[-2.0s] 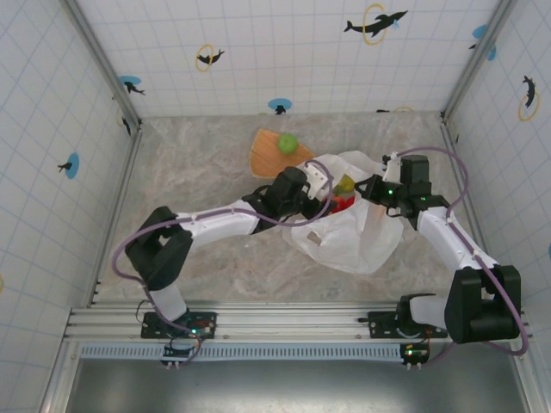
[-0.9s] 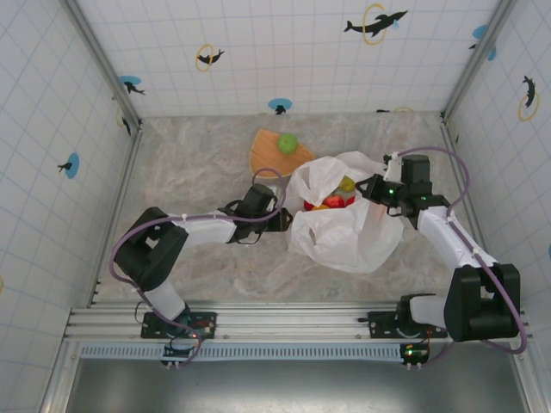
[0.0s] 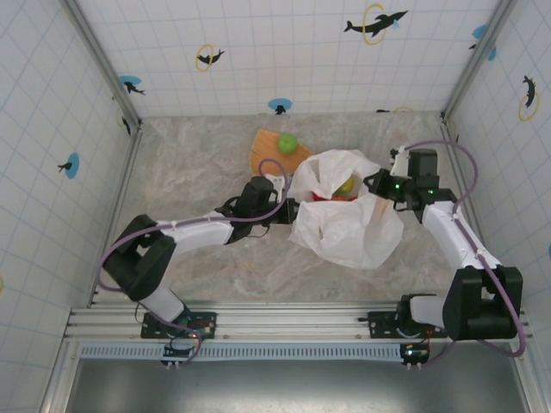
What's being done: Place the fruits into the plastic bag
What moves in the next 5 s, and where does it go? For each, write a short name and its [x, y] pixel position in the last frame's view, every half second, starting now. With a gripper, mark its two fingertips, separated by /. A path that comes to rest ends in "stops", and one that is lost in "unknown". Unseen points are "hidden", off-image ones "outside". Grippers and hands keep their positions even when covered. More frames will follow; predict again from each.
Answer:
green apple: [288, 144] [288, 144] [288, 144] [288, 144] [288, 144] [288, 144] [288, 144] [282, 138] [301, 157] [322, 183] [327, 196]
white plastic bag: [344, 209] [355, 198] [346, 201] [344, 202] [351, 199] [352, 199] [352, 199] [349, 200] [330, 216] [324, 223] [325, 222]
robot's left gripper: [304, 209]/[304, 209] [328, 190]/[328, 190] [298, 197]/[309, 200] [264, 163]/[281, 167] [257, 144]/[280, 144] [271, 142]/[293, 144] [278, 143]/[296, 144] [279, 138]/[293, 139] [292, 139]/[305, 144] [328, 181]/[340, 191] [322, 193]/[335, 202]
robot's right gripper: [364, 180]/[364, 180] [390, 155]/[390, 155] [377, 170]/[377, 170] [385, 164]/[385, 164] [406, 165]/[406, 165] [405, 166]/[405, 166] [403, 166]/[404, 166] [400, 165]/[400, 165] [360, 170]/[360, 170] [340, 175]/[340, 175] [340, 176]/[340, 176]

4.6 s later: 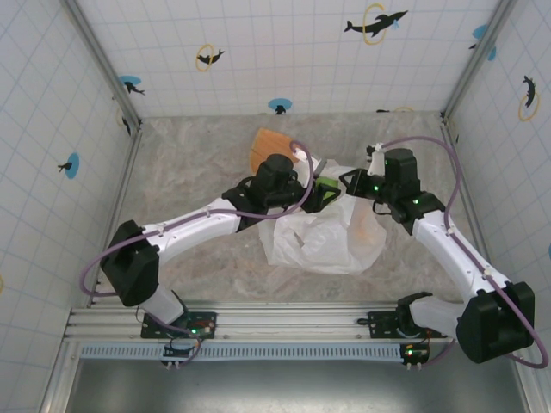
green apple: [326, 188] [327, 198] [328, 207] hidden hidden hidden hidden hidden hidden hidden hidden
white plastic bag: [324, 224] [325, 222] [327, 221] [326, 220] [325, 220] [324, 220] [324, 219] [329, 214] [340, 189] [344, 173] [338, 169]
robot's left gripper: [327, 183]/[339, 193] [322, 199]/[335, 208] [326, 205]/[340, 215] [326, 198]/[343, 210] [316, 182]/[333, 194] [276, 182]/[295, 190] [250, 234]/[270, 232] [293, 216]/[293, 216] [321, 152]/[321, 152] [308, 154]/[308, 154] [311, 133]/[311, 133]
robot's right gripper: [340, 176]/[340, 176] [340, 175]/[340, 175] [348, 176]/[348, 176] [352, 179]/[352, 179] [353, 182]/[353, 182] [354, 183]/[355, 183] [354, 182]/[354, 182] [366, 180]/[366, 180] [390, 151]/[390, 151] [372, 179]/[373, 179] [372, 165]/[372, 165]

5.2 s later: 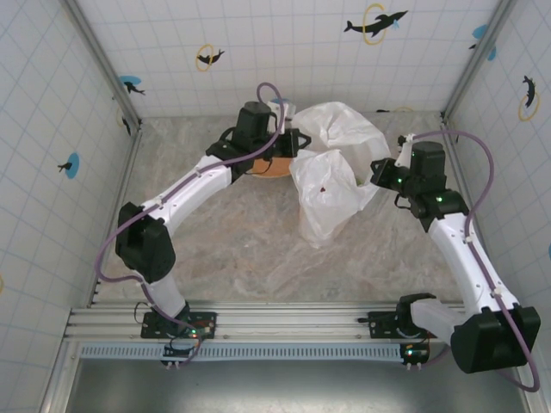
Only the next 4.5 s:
white plastic bag: [336, 168] [336, 175] [328, 174] stops
robot's left gripper: [310, 141]/[310, 141] [298, 151]/[310, 151] [249, 132]/[277, 136] [182, 166]/[214, 159] [153, 217]/[182, 206] [155, 230]/[184, 221] [159, 216]/[188, 209] stops
robot's right gripper: [372, 164]/[372, 164] [371, 163]/[380, 166] [387, 123]/[416, 128] [429, 148]/[466, 160] [414, 205]/[445, 219] [407, 221]/[437, 234] [395, 215]/[425, 224] [391, 208]/[422, 216] stops

